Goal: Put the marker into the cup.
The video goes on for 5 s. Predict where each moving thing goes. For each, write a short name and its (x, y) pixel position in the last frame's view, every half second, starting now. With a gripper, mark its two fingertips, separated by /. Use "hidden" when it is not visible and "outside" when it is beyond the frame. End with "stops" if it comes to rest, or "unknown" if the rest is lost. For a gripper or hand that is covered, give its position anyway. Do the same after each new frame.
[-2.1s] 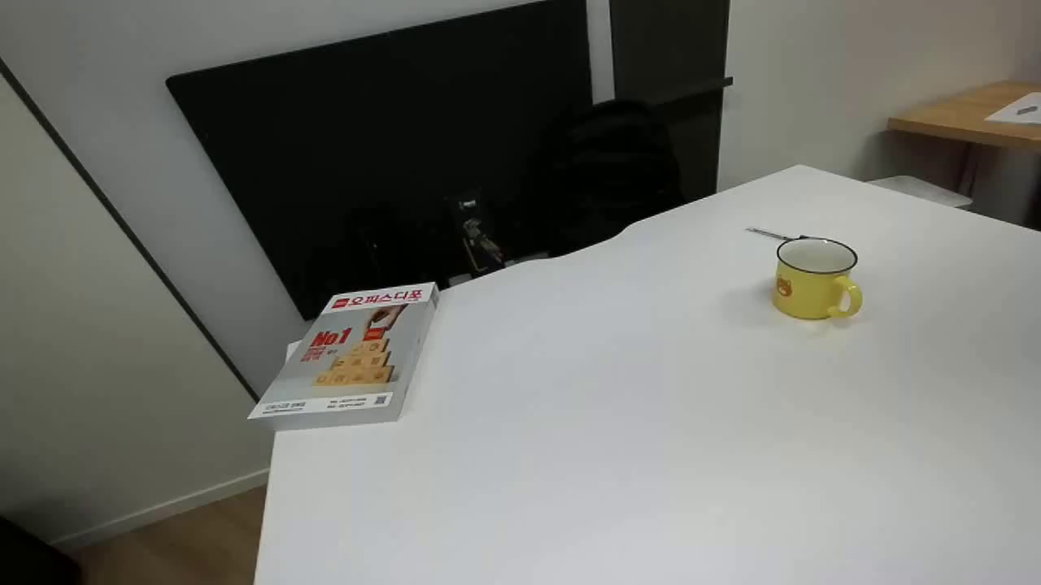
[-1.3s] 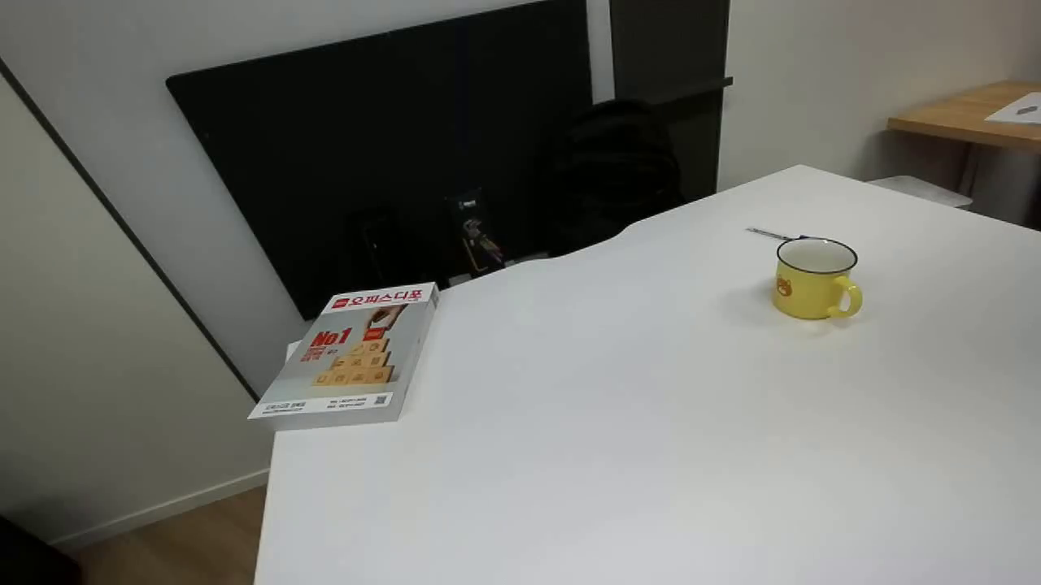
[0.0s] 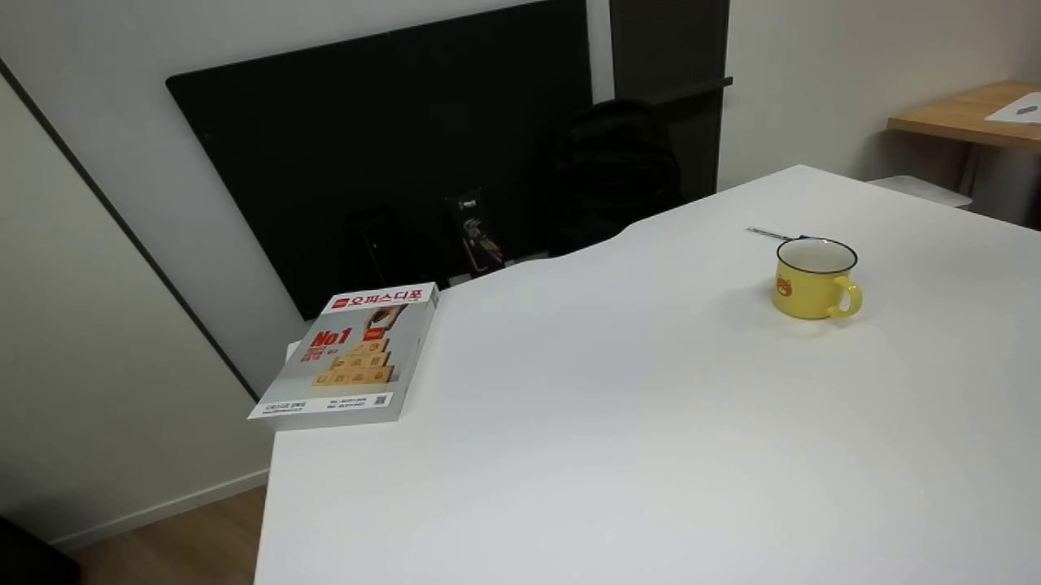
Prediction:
gripper: outside outside outside outside outside outside (977, 110)/(957, 136) (924, 129)/(901, 154) (888, 136)/(864, 159) (876, 148)/(853, 170) (876, 152)/(853, 174)

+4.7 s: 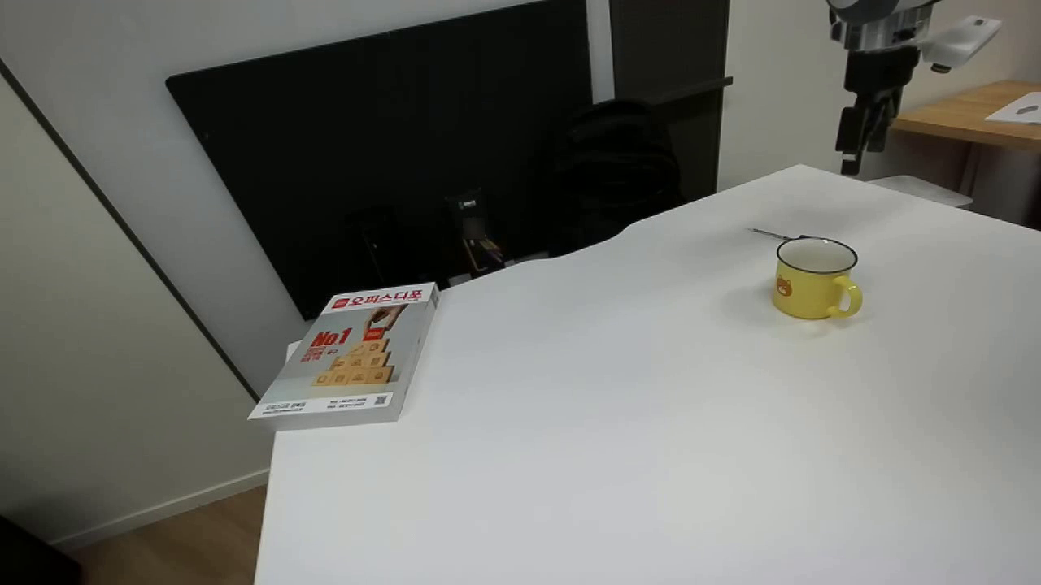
gripper: (876, 152)/(852, 174) (876, 152)/(853, 174) (876, 154)/(853, 177) (855, 172)/(832, 195) (830, 197)/(806, 220) (836, 204)/(810, 226) (841, 212)/(815, 234) (835, 223)/(811, 246) stops

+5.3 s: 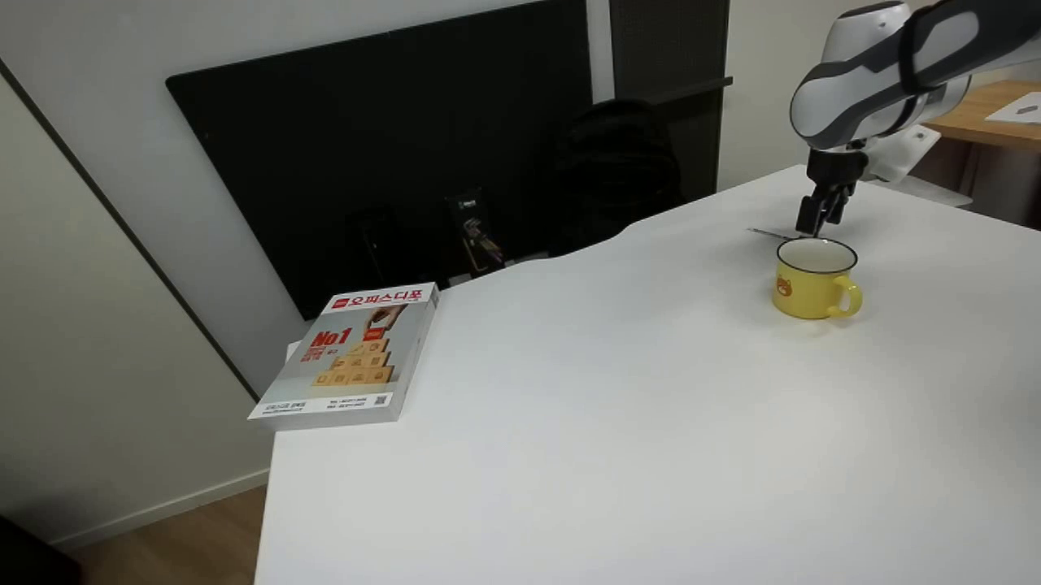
gripper: (834, 223)/(811, 247) (832, 231)/(812, 251) (837, 241)/(830, 249) (888, 226)/(888, 226) (884, 213)/(884, 214) (869, 220)/(869, 221) (854, 221)/(858, 230) (827, 208)/(829, 231) (824, 218)/(821, 244) (824, 232)/(818, 251) (833, 236)/(831, 242)

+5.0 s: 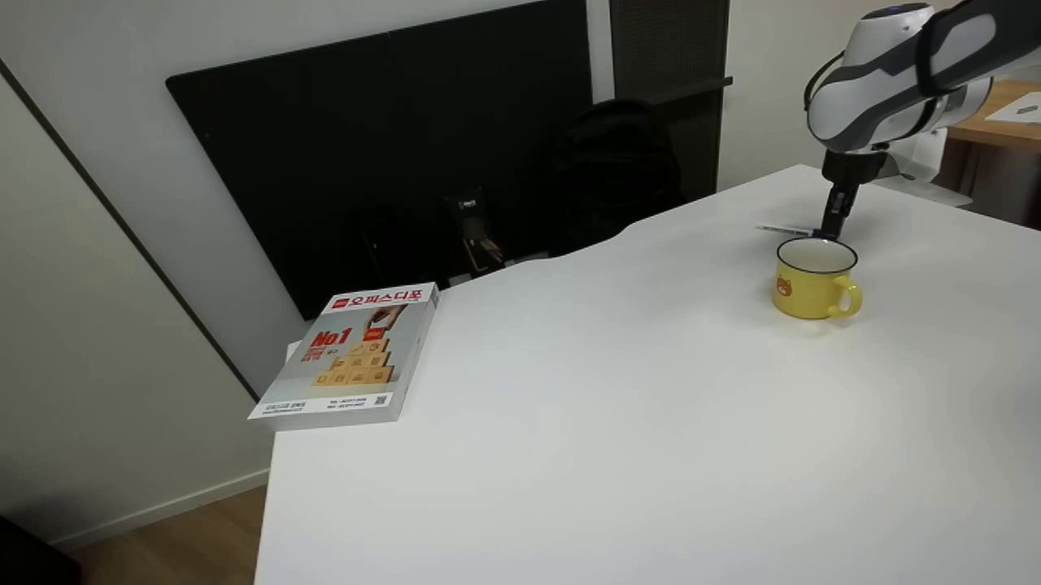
white marker with blue cap: (797, 231) (825, 206) (839, 196) (858, 192) (869, 194) (860, 194) (861, 197) (877, 206) (891, 221) (892, 236) (889, 247)
gripper: (833, 236)/(831, 242) (862, 210)/(858, 216) (877, 188)/(871, 192) (901, 191)/(892, 194) (918, 190)/(908, 192) (906, 188)/(896, 189) (903, 190)/(893, 191) (930, 193)/(920, 192) (945, 207)/(934, 206) (945, 228)/(935, 228) (944, 239)/(933, 238)

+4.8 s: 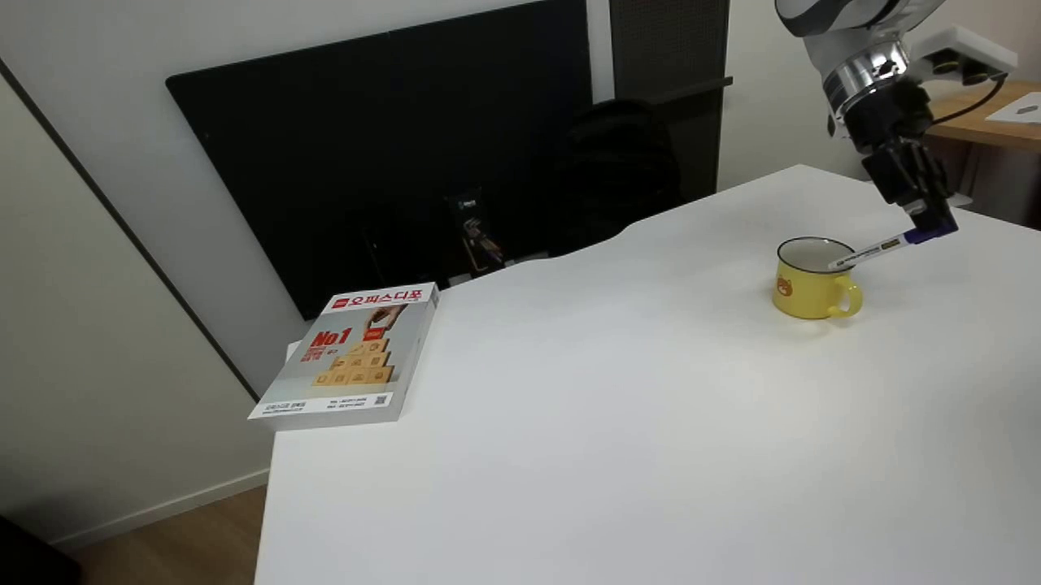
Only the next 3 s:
white marker with blue cap: (891, 245) (886, 251) (880, 255) (847, 269) (830, 276) stops
gripper: (946, 236)/(935, 235) (942, 240)/(932, 240) (935, 247)/(925, 247) (945, 251)/(920, 252) (917, 234)/(884, 245) (852, 193)/(818, 211) (840, 175)/(799, 193)

